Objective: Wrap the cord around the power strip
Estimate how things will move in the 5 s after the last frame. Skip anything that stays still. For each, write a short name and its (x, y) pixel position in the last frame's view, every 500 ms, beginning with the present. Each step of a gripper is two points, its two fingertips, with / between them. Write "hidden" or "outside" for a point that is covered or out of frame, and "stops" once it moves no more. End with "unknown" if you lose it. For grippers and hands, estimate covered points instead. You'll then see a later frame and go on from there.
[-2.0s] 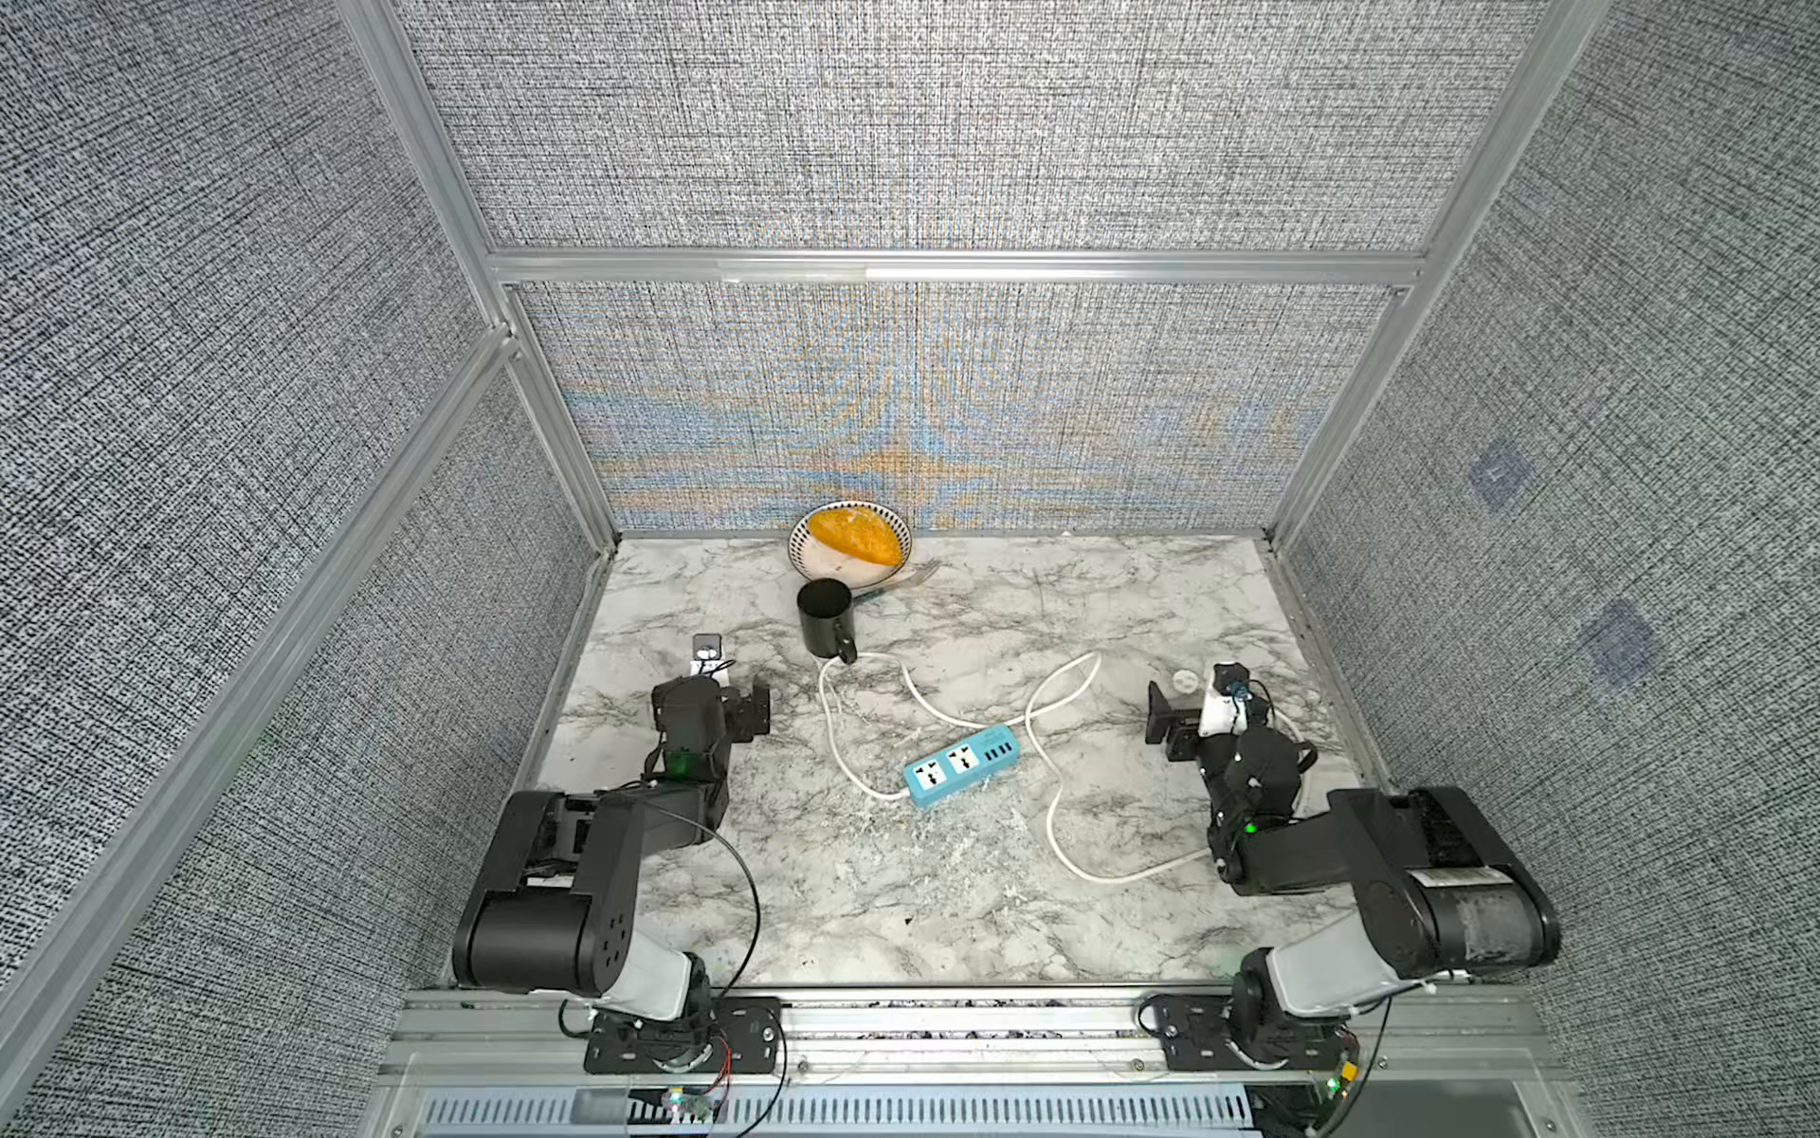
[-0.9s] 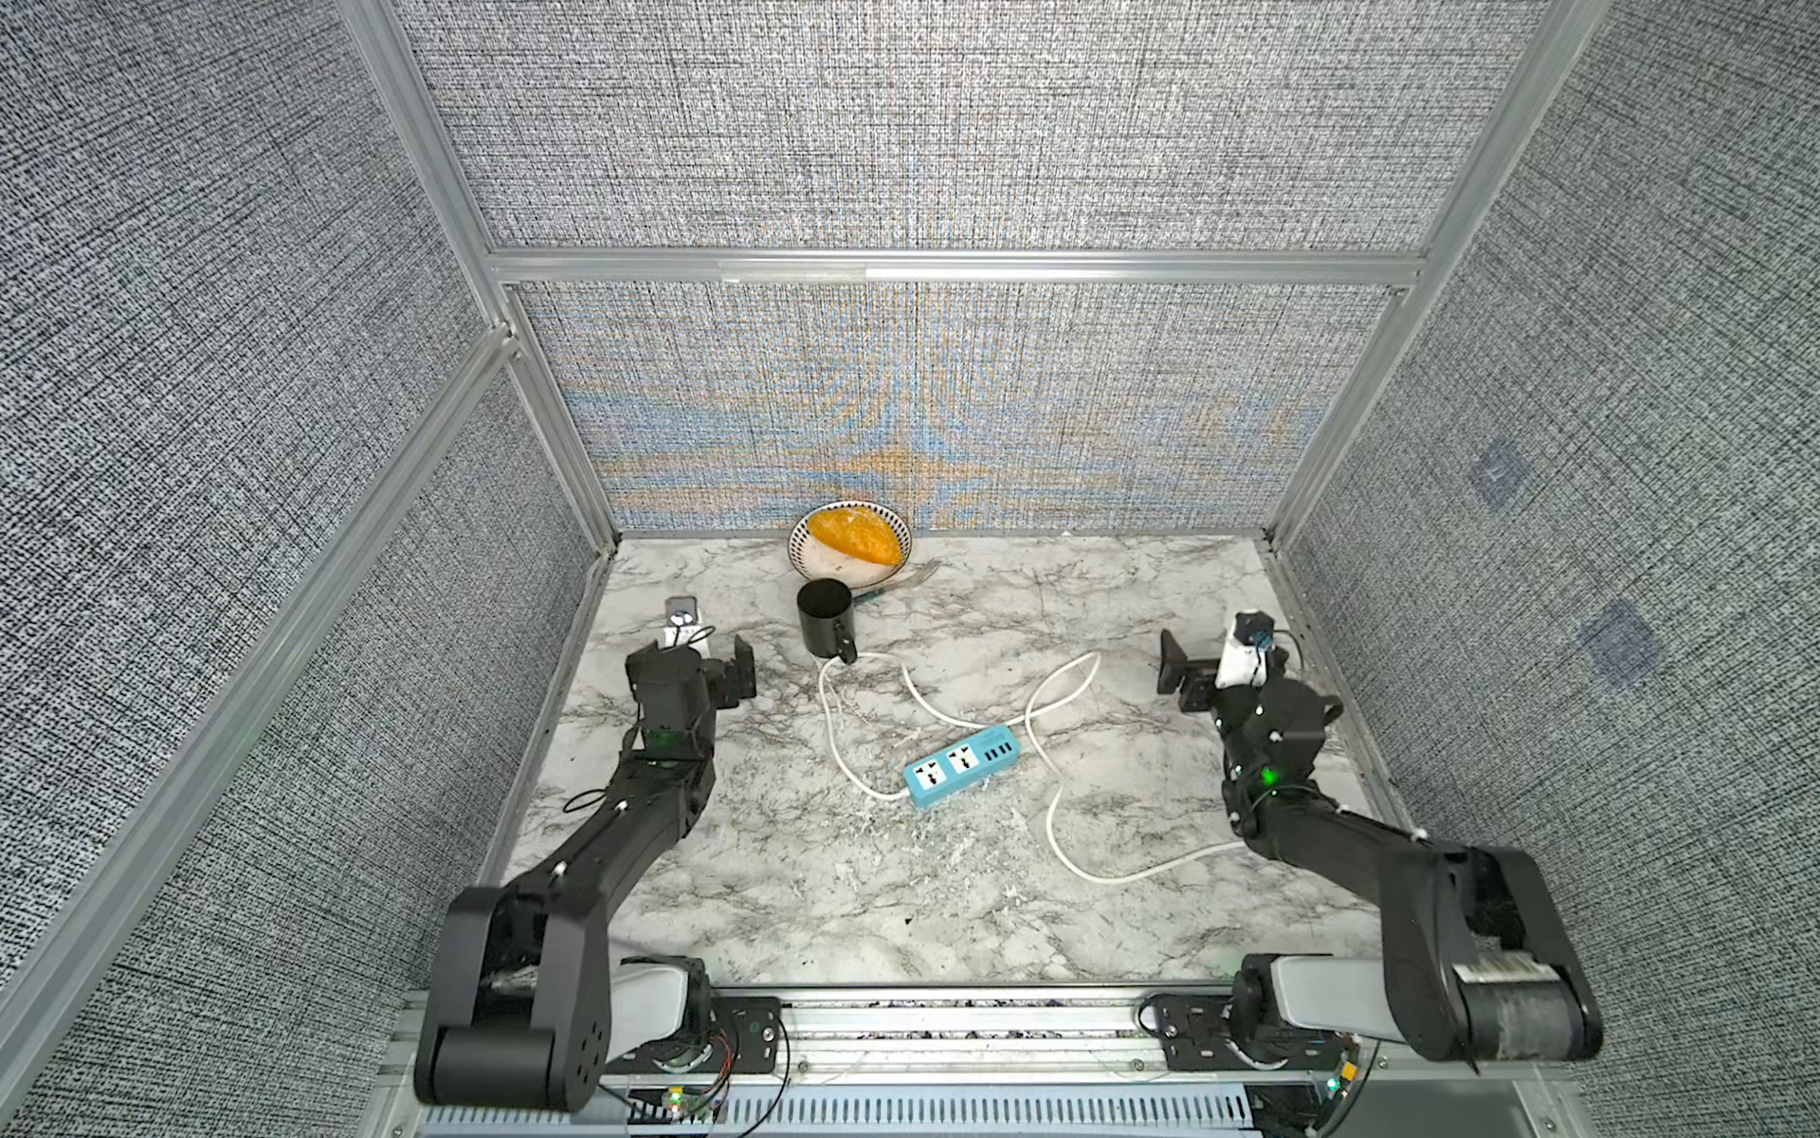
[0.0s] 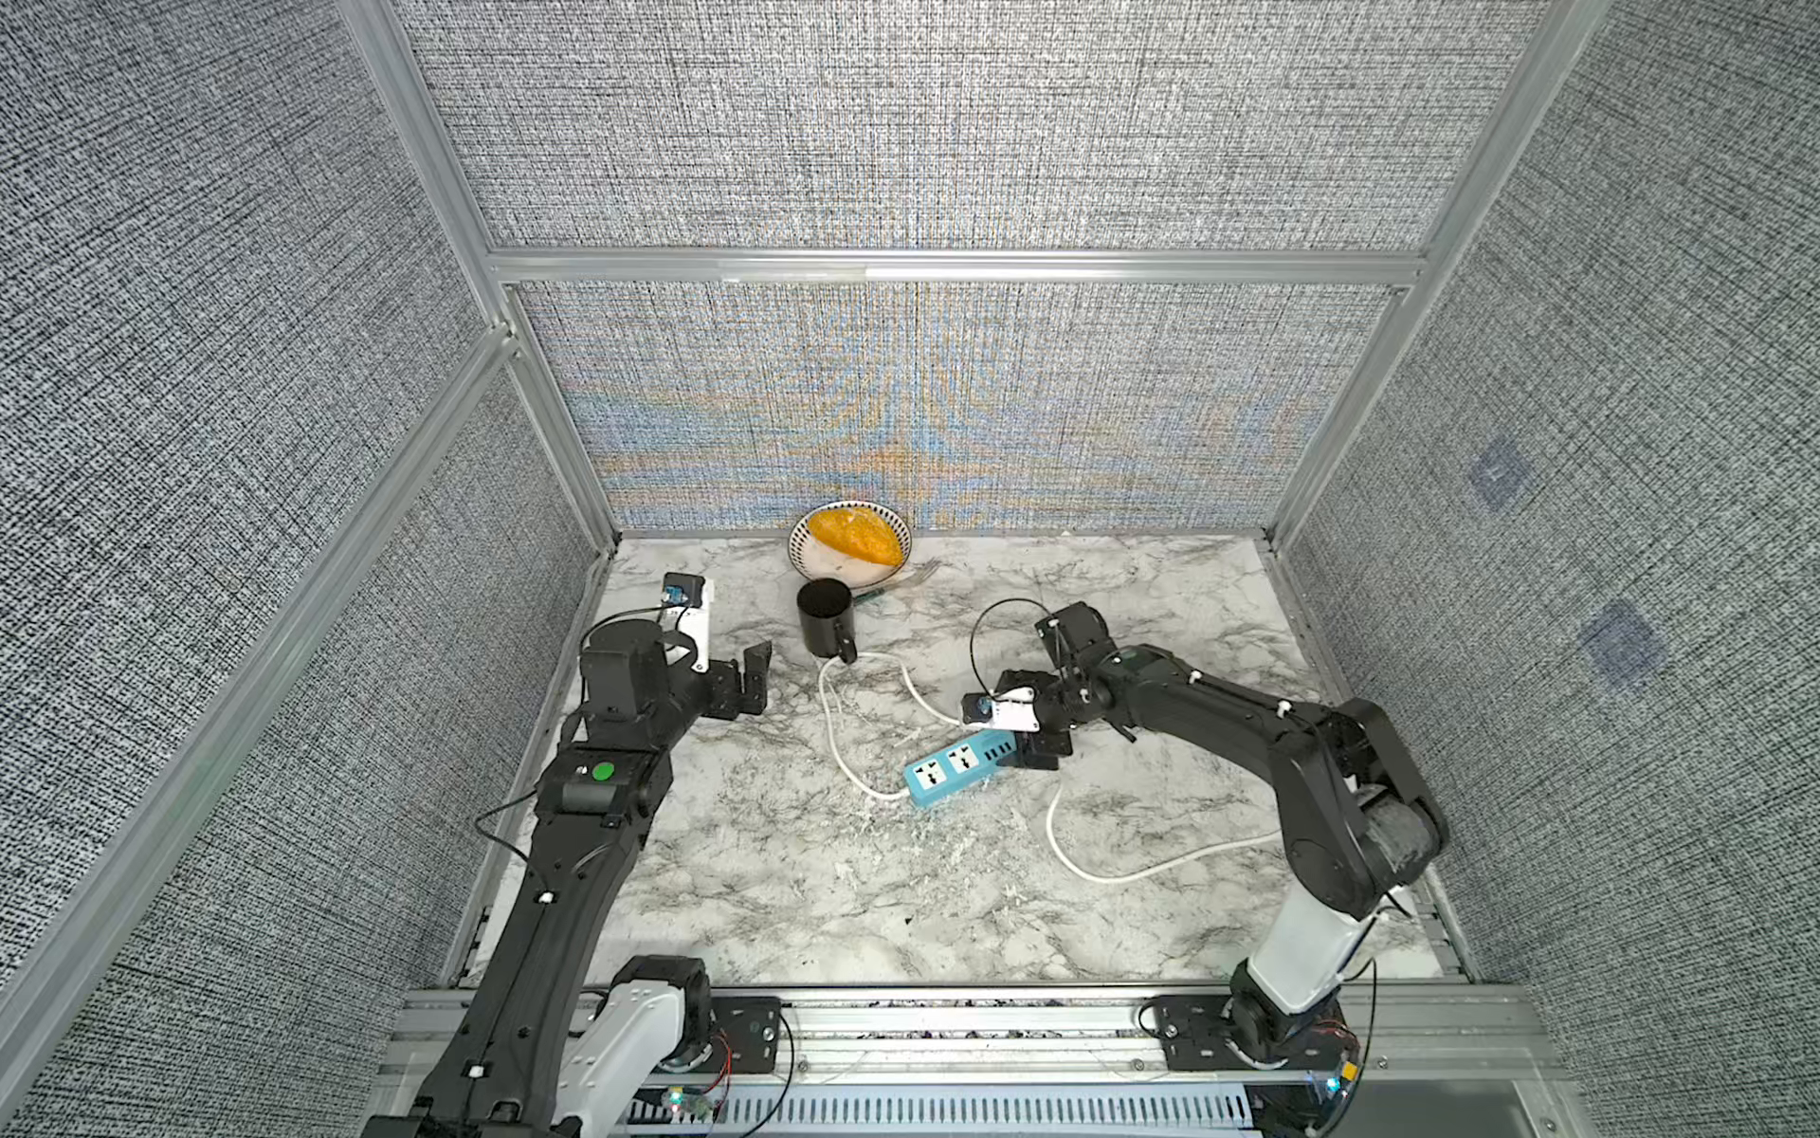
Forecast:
blue power strip: (961, 765) (961, 765) (961, 765) (956, 766) (958, 792) (963, 793) (956, 741) (955, 712) (959, 708) (969, 703) (988, 690)
robot's left gripper: (687, 637)/(766, 647) (694, 640)/(773, 654) (703, 641)/(779, 656) (698, 645)/(776, 662) (705, 649)/(782, 666) (722, 646)/(796, 666) (824, 663)/(870, 719) (894, 665)/(915, 745) (914, 678)/(924, 734) (925, 686)/(929, 724) (940, 661)/(946, 705)
robot's right gripper: (1000, 763)/(993, 706) (995, 788)/(985, 733) (993, 786)/(986, 730) (988, 783)/(980, 729) (995, 822)/(986, 772) (991, 815)/(987, 782) (982, 768)/(980, 730) (986, 731)/(981, 691) (990, 729)/(985, 688) (995, 728)/(990, 686) (1011, 724)/(1014, 666)

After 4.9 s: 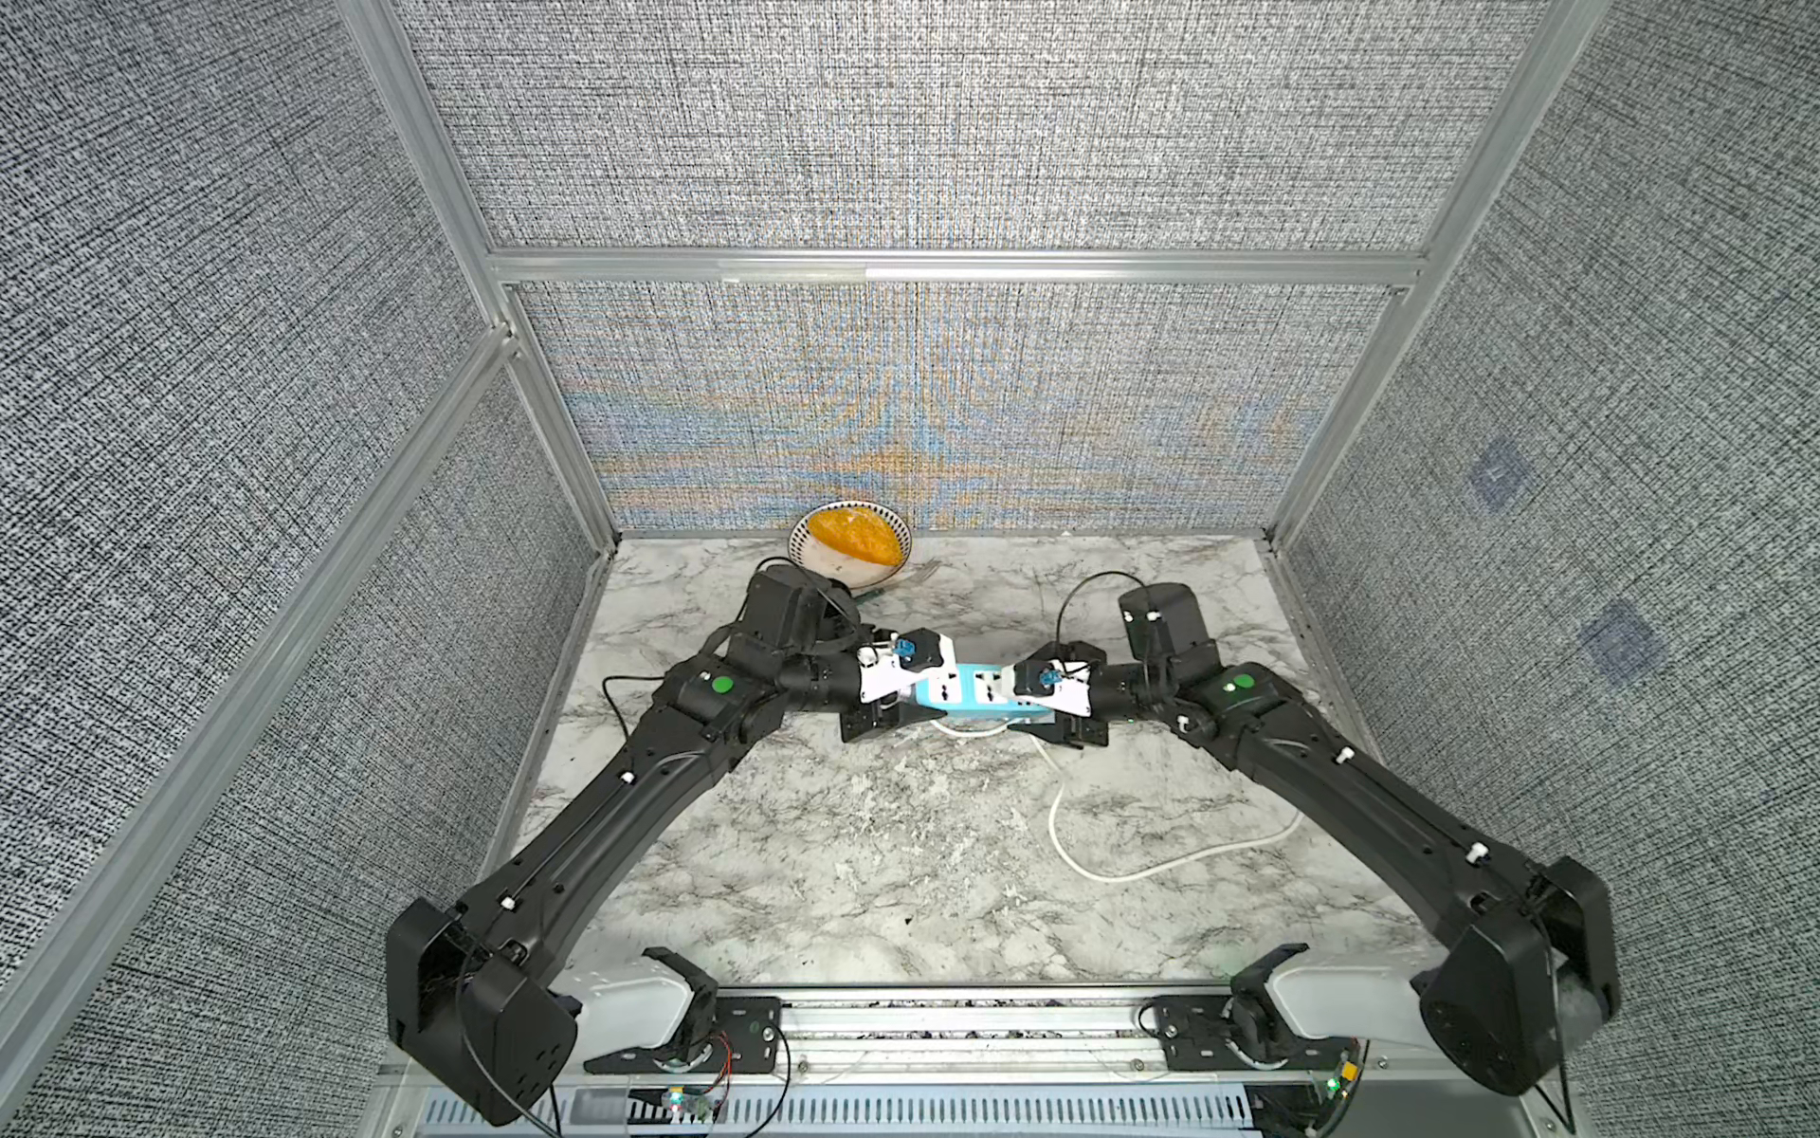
blue power strip: (987, 691) (992, 683) (992, 688) (1005, 667) (1018, 643) (1023, 629) (1024, 622) (1024, 604) (1034, 564) (1030, 557) (1021, 571)
white power cord: (1069, 748) (1069, 745) (1069, 745) (1072, 740) (1075, 734) (1077, 729) (1078, 726) (1082, 721) stops
robot's left gripper: (936, 666)/(942, 710) (945, 658)/(951, 702) (946, 660)/(952, 704) (910, 600)/(945, 682) (828, 588)/(883, 638) (858, 559)/(902, 591) (882, 540)/(916, 566) (910, 555)/(926, 567) (960, 561)/(965, 567) (935, 555)/(975, 582) (976, 548)/(1009, 570)
robot's right gripper: (1008, 727)/(1009, 674) (1012, 712)/(1016, 656) (1009, 717)/(1008, 678) (1023, 694)/(1028, 652) (1028, 680)/(1033, 638) (1031, 669)/(1037, 625) (1028, 662)/(1035, 619) (1021, 648)/(1031, 606) (1024, 612)/(1045, 578) (1021, 601)/(1044, 565) (1015, 618)/(1036, 579)

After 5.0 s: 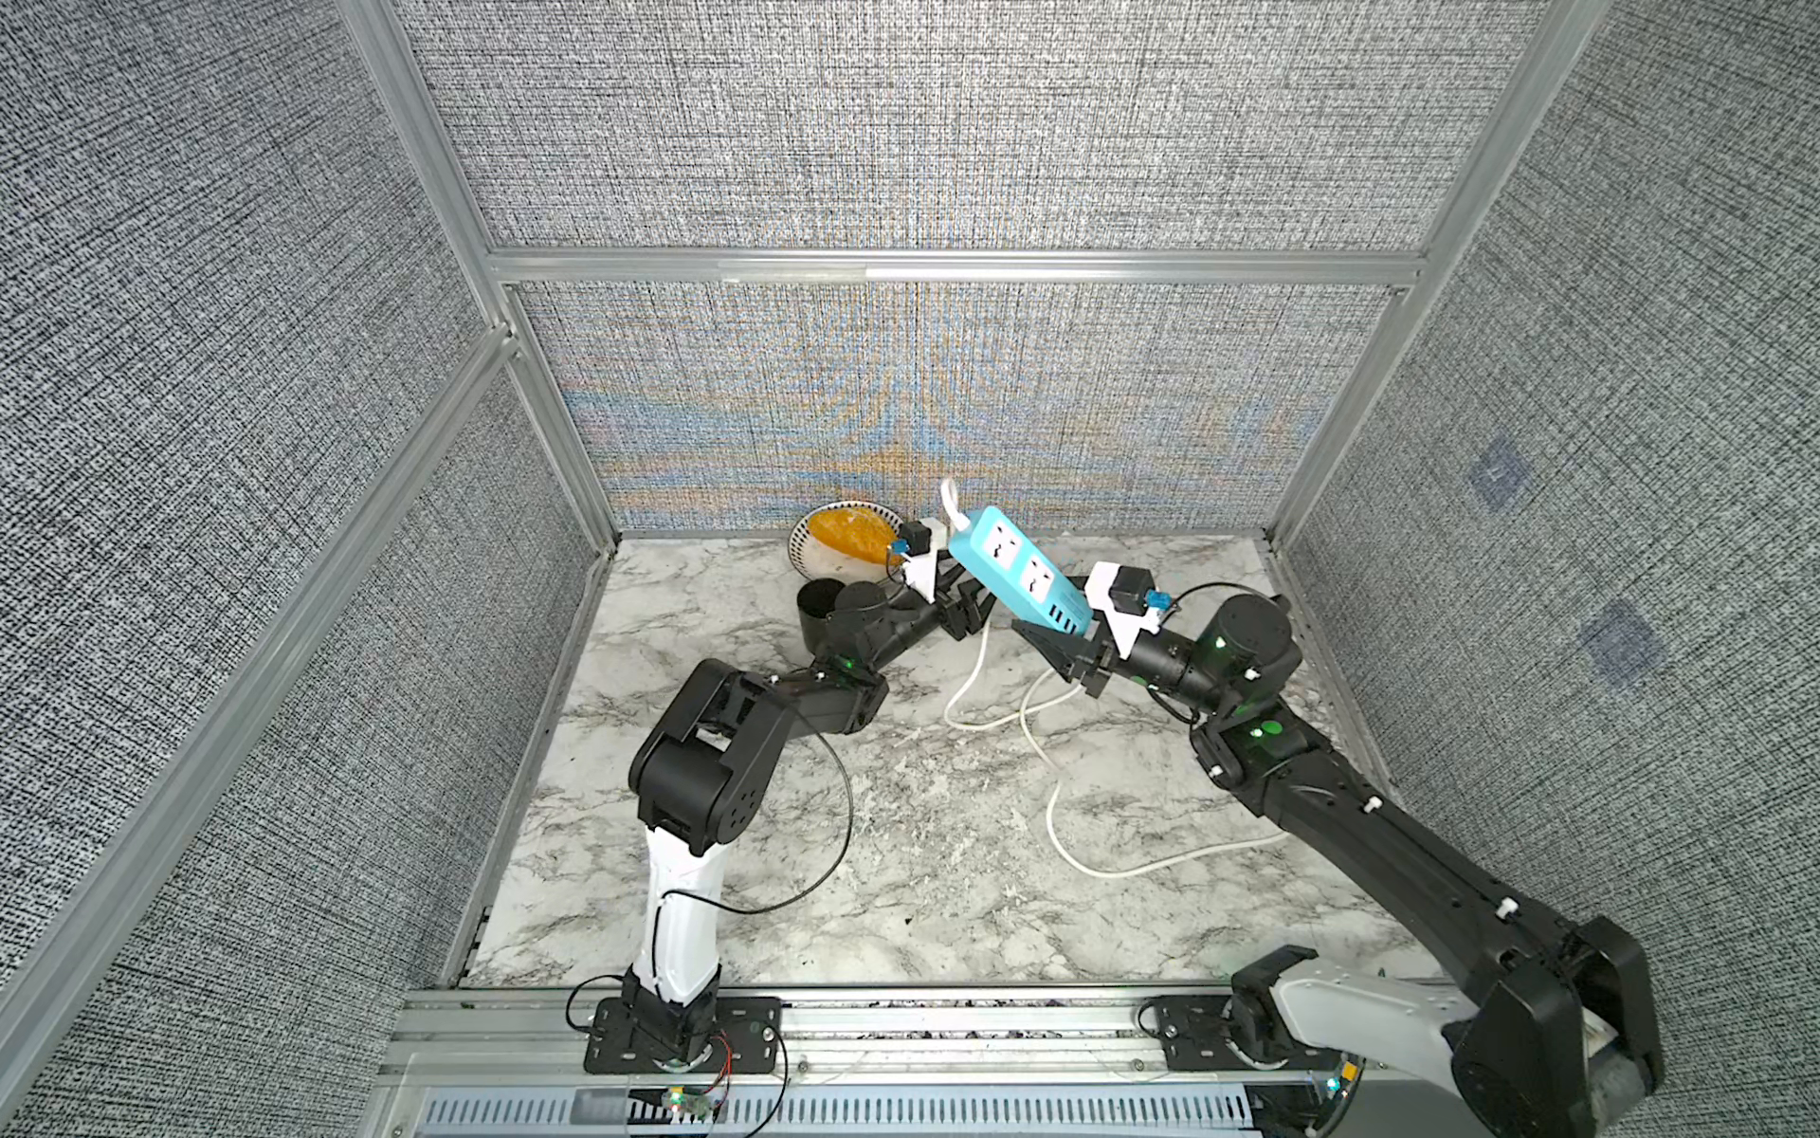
blue power strip: (1021, 572) (1041, 552) (1044, 549) (1062, 527) (1078, 517) (1078, 534) (1080, 542) (1099, 537) (1098, 549) (1064, 589) (1038, 663)
white power cord: (1086, 714) (1092, 708) (1092, 708) (1092, 705) (1092, 713) (1083, 740) (1081, 752) (1085, 756) (1086, 757) (1075, 757) (1064, 760)
robot's left gripper: (978, 549)/(1009, 570) (1000, 584)/(1002, 586) (997, 579)/(1020, 595) (1016, 600)/(1019, 602) (1037, 650)/(1040, 655) (1024, 676)/(1026, 682) (1032, 694)/(1034, 700) (1053, 722)/(1054, 729) (1055, 722)/(1056, 728) (1035, 695)/(1035, 702) (1010, 654)/(1010, 661)
robot's right gripper: (1016, 618)/(1036, 579) (1030, 595)/(1058, 561) (1031, 595)/(1059, 561) (1035, 590)/(1064, 557) (1062, 556)/(1099, 540) (1067, 578)/(1104, 564) (1067, 589)/(1101, 576) (1077, 582)/(1113, 572) (1085, 597)/(1121, 584) (1067, 637)/(1097, 615) (1053, 698)/(1076, 668)

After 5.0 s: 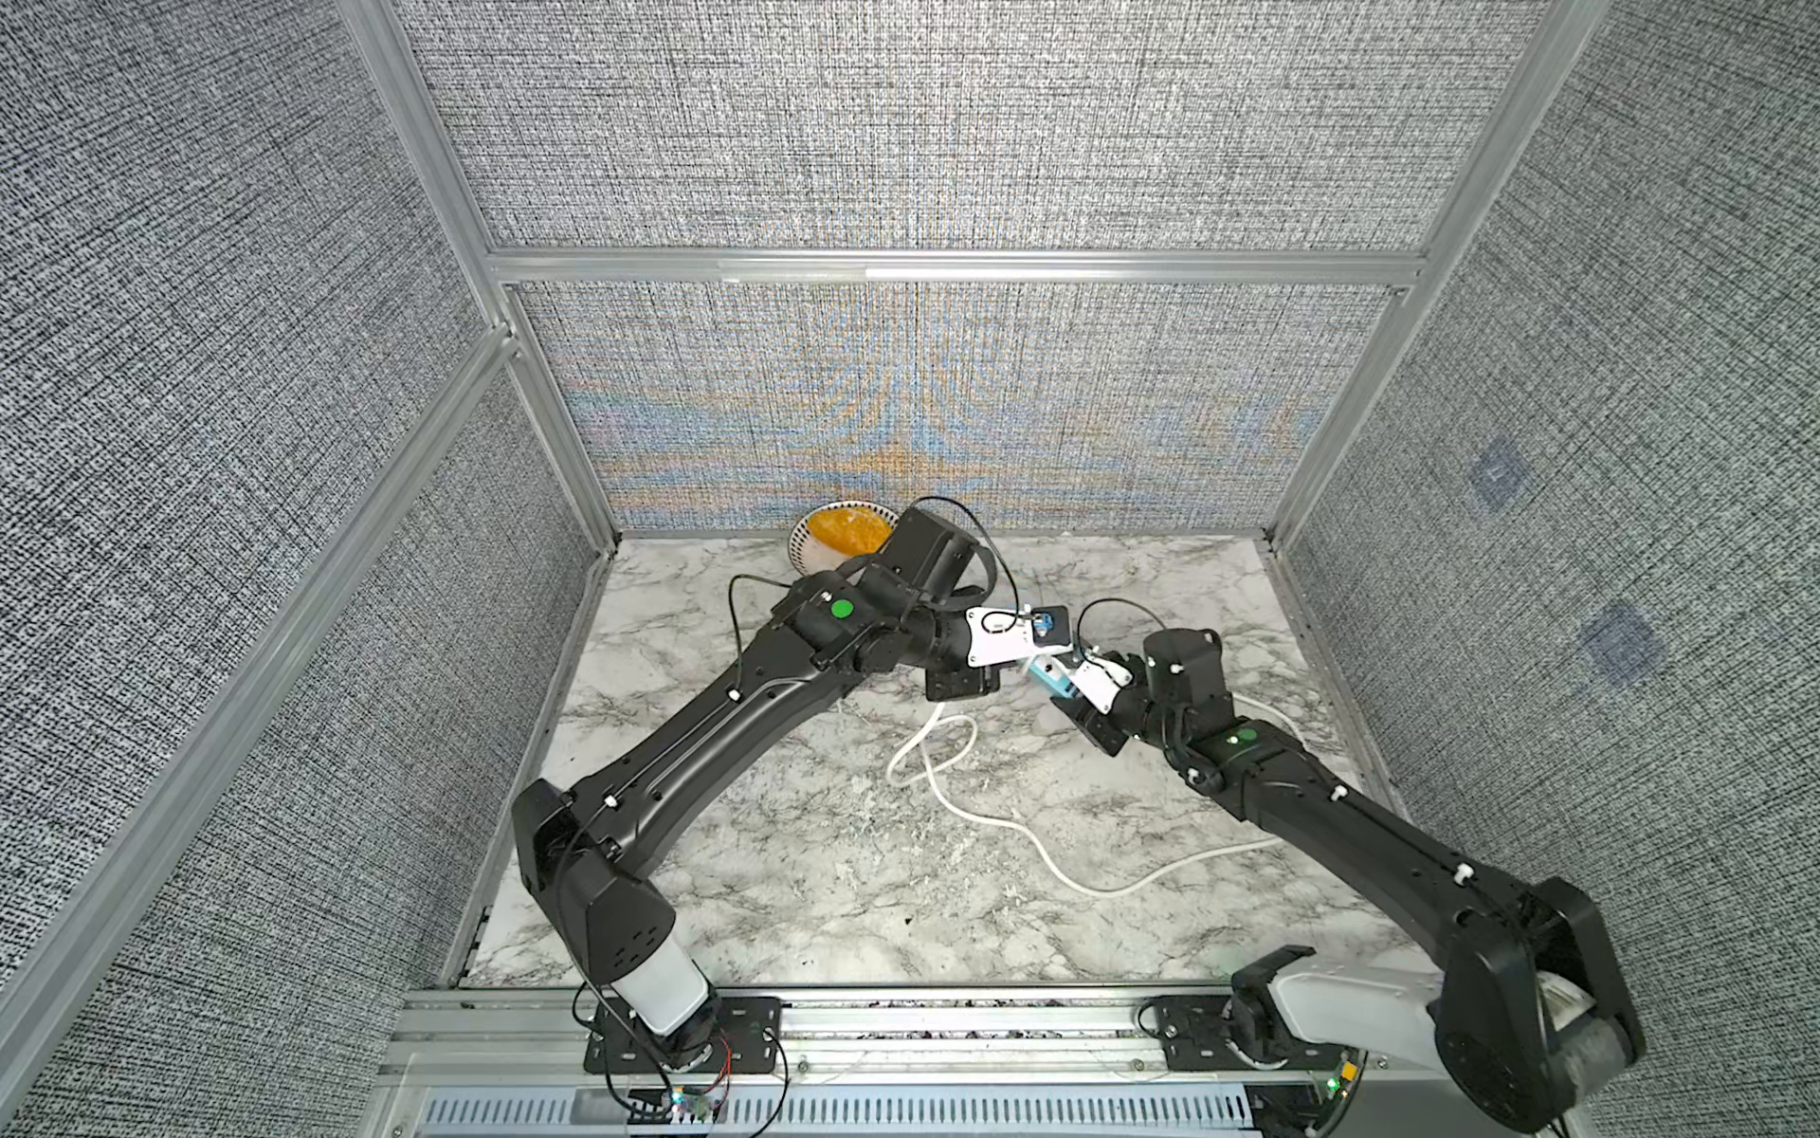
blue power strip: (1038, 663) (1031, 698) (1035, 706) (1053, 679) (1066, 659) (1067, 646) (1073, 621) (1084, 588) (1095, 556) (1092, 562) (1064, 588)
white power cord: (1064, 760) (1062, 754) (1061, 745) (1085, 739) (1098, 737) (1101, 735) (1098, 732) (1092, 728) stops
robot's left gripper: (1010, 654)/(1010, 661) (995, 635)/(996, 641) (1006, 625)/(1007, 633) (1022, 609)/(1026, 622) (1036, 615)/(1043, 634) (1011, 601)/(1026, 628) (997, 602)/(1021, 639) (1013, 629)/(1016, 635) (1002, 643)/(1005, 647) (983, 628)/(986, 633) (1008, 639)/(1009, 645)
robot's right gripper: (1053, 698)/(1076, 668) (1037, 748)/(1050, 709) (1032, 732)/(1048, 690) (1048, 708)/(1068, 669) (1053, 694)/(1075, 656) (1056, 680)/(1079, 642) (1050, 671)/(1072, 631) (1054, 643)/(1078, 606) (1078, 598)/(1108, 570) (1093, 597)/(1125, 582) (1066, 620)/(1095, 599)

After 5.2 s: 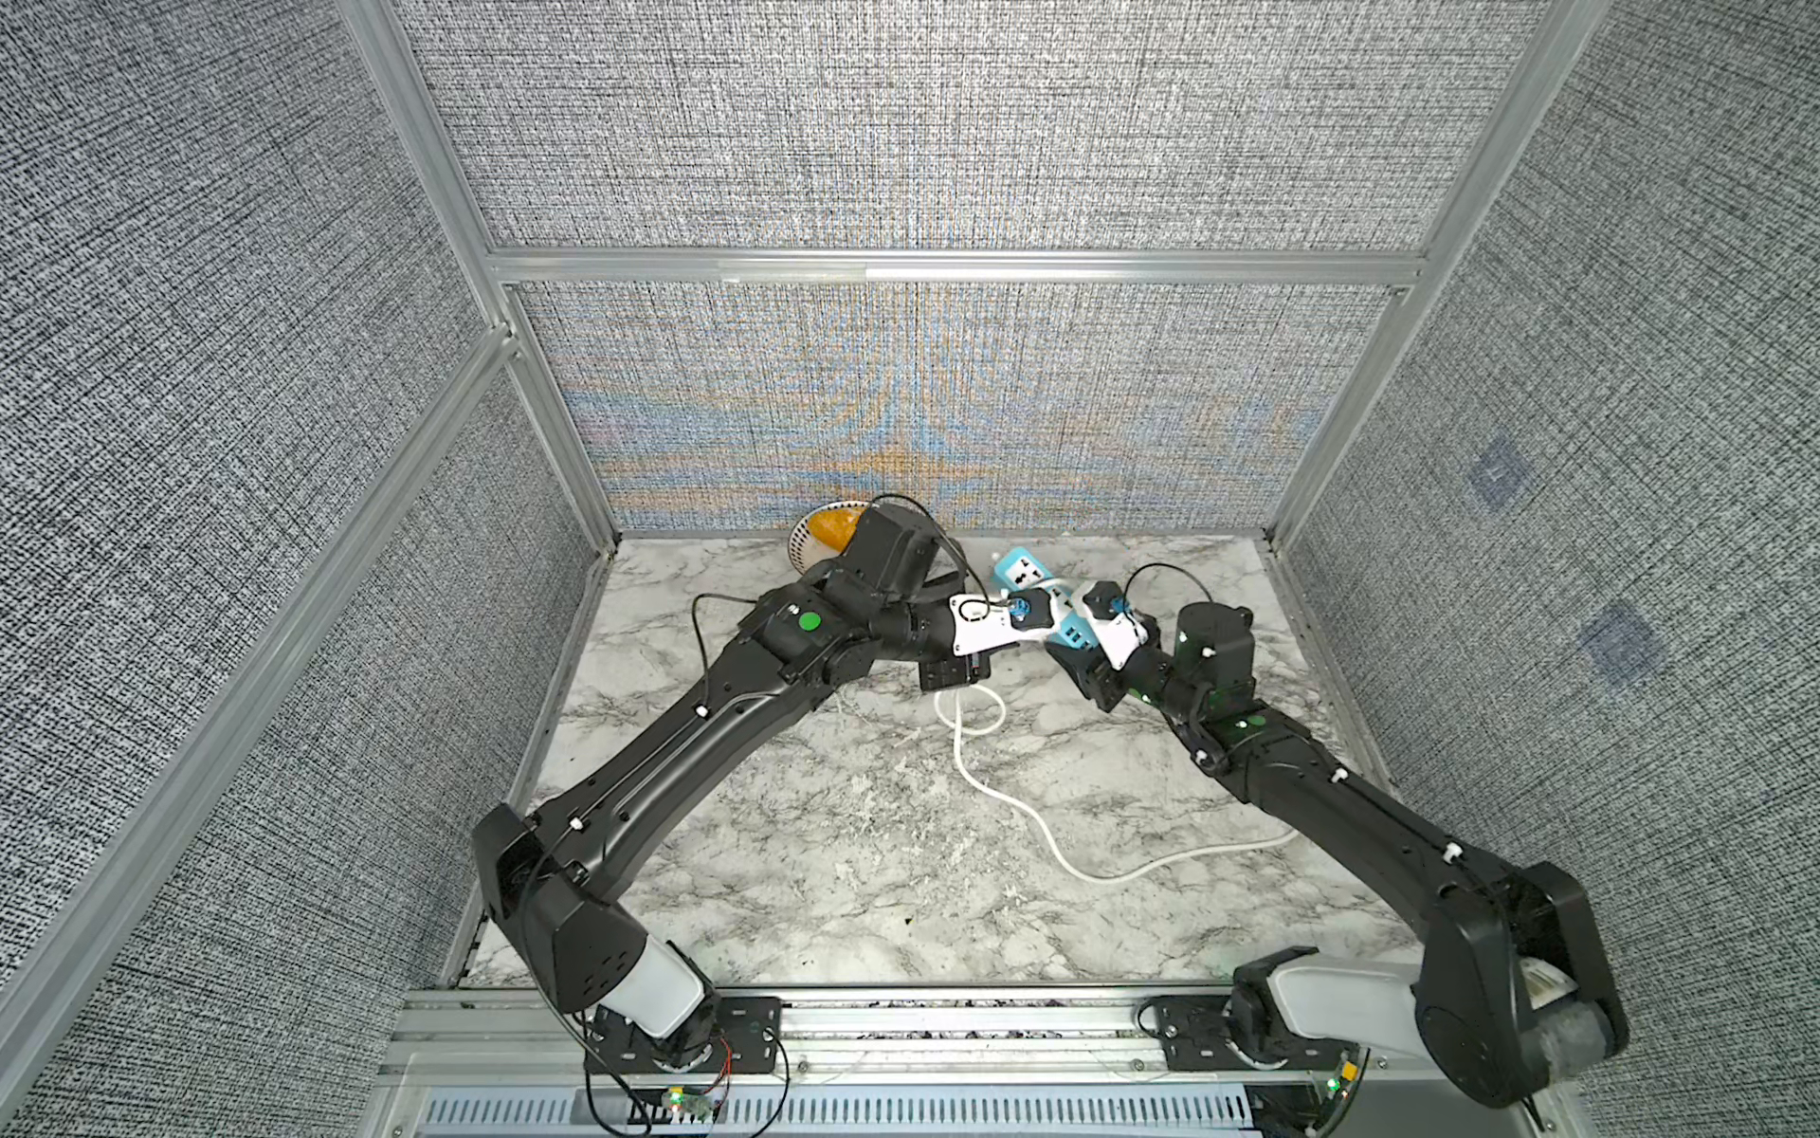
blue power strip: (1046, 600) (1032, 666) (1027, 708) (1027, 714) (1027, 714) (1030, 710) (1035, 703) (1039, 682) (1046, 660) (1058, 630) (1074, 607)
white power cord: (1078, 725) (1072, 737) (1077, 740) (1084, 742) (1090, 757) (1095, 757) (1098, 757) (1101, 753) (1101, 745) (1104, 730) (1109, 724)
robot's left gripper: (1014, 636)/(1015, 642) (1001, 631)/(1000, 638) (1003, 628)/(1002, 634) (1027, 632)/(1027, 638) (1037, 620)/(1035, 640) (1040, 616)/(1040, 642) (1052, 616)/(1054, 644) (1052, 626)/(1057, 648) (1051, 646)/(1061, 667) (1059, 655)/(1071, 671) (1063, 669)/(1074, 682)
robot's right gripper: (1051, 643)/(1077, 617) (1043, 701)/(1061, 667) (1036, 748)/(1046, 707) (1033, 749)/(1041, 705) (1031, 748)/(1037, 702) (1030, 742)/(1037, 696) (1031, 731)/(1042, 685) (1034, 712)/(1051, 669) (1037, 691)/(1057, 649) (1046, 660)/(1072, 622) (1060, 635)/(1092, 602)

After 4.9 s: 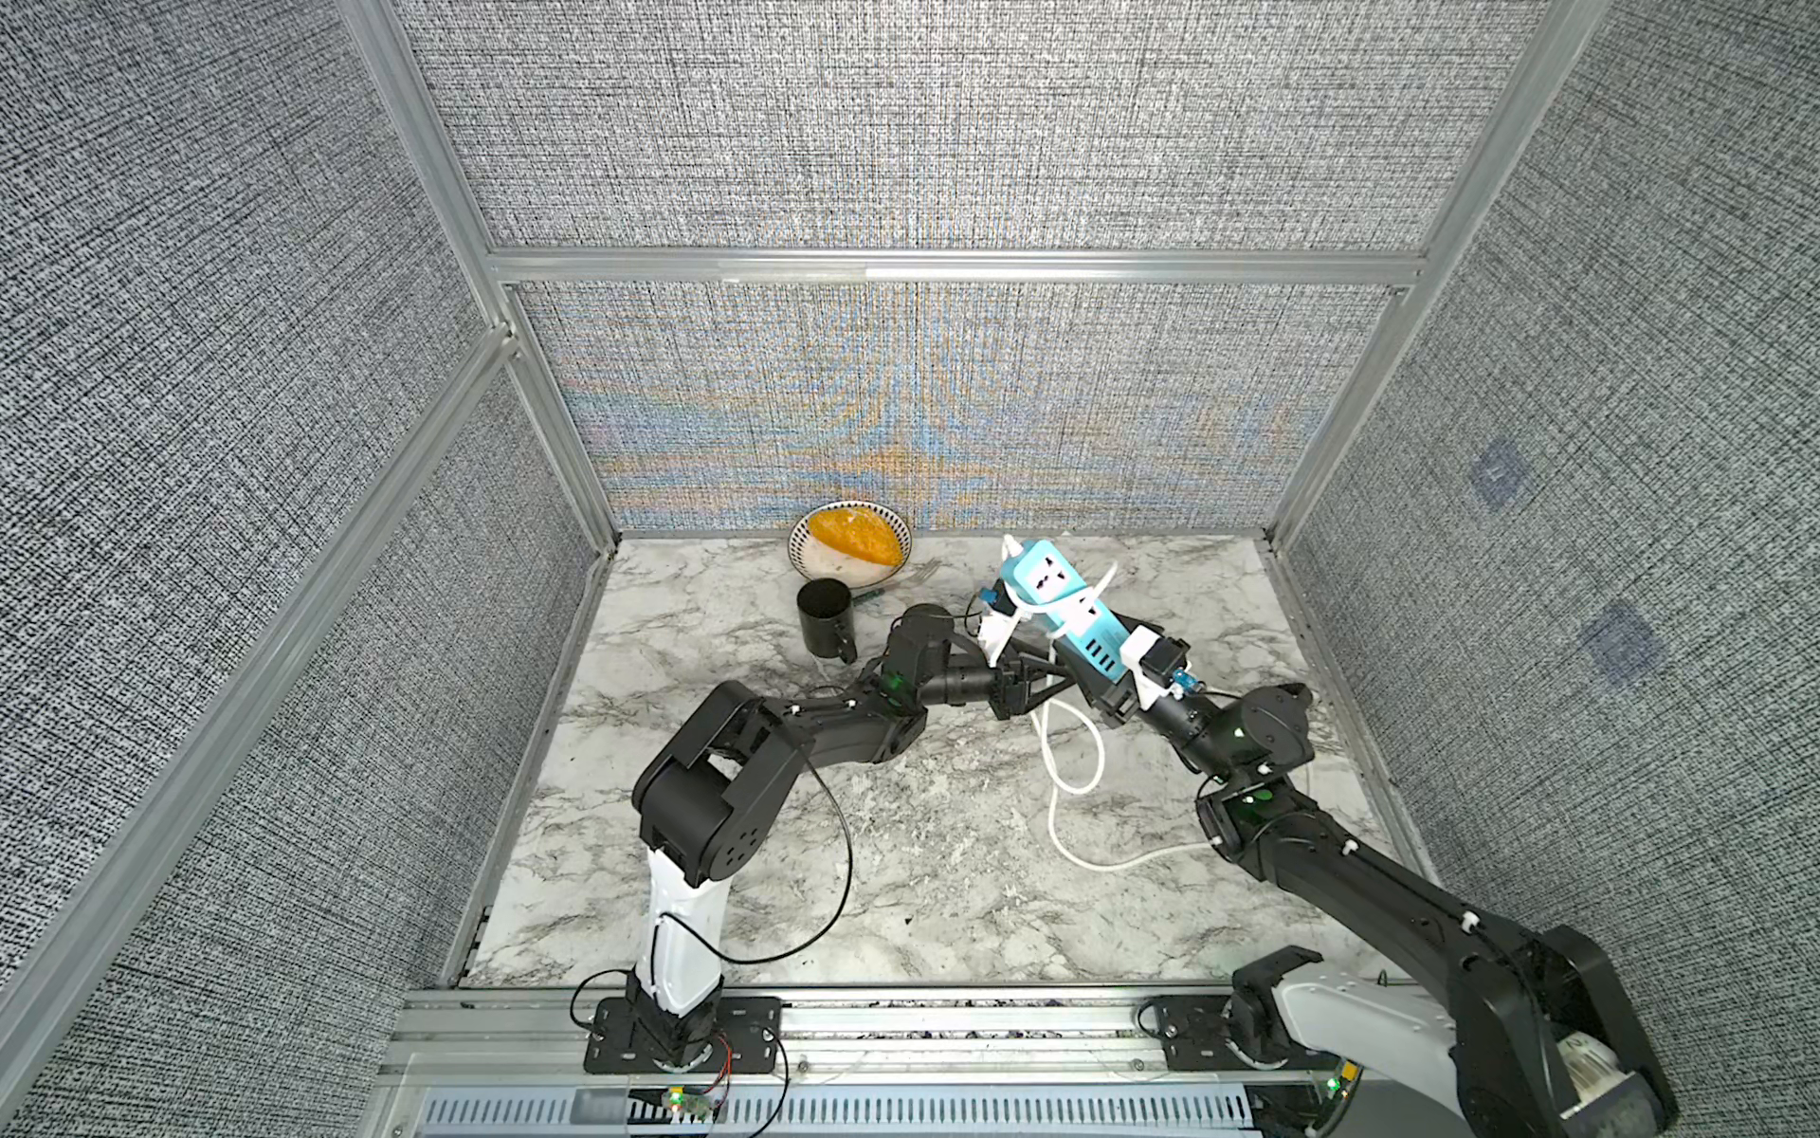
blue power strip: (1072, 612) (1089, 580) (1087, 569) (1074, 575) (1060, 551) (1051, 540) (1046, 536) (1046, 530) (1046, 541) stops
white power cord: (1109, 725) (1107, 711) (1097, 698) (1084, 698) (1083, 687) (1080, 676) stops
robot's left gripper: (1063, 663)/(1075, 677) (1059, 679)/(1064, 686) (1031, 673)/(1034, 679) (1017, 659)/(1020, 665) (1017, 664)/(1028, 687) (985, 634)/(1011, 678) (924, 644)/(954, 682) (929, 658)/(967, 684) (945, 618)/(958, 625) (959, 624)/(975, 636) (953, 634)/(962, 641)
robot's right gripper: (1057, 639)/(1088, 605) (1072, 607)/(1108, 579) (1083, 598)/(1118, 573) (1075, 617)/(1106, 589) (1063, 586)/(1094, 555) (1053, 583)/(1082, 552) (1046, 579)/(1074, 547) (1046, 573)/(1075, 540) (1046, 588)/(1073, 553) (1043, 593)/(1069, 557) (1046, 604)/(1071, 567)

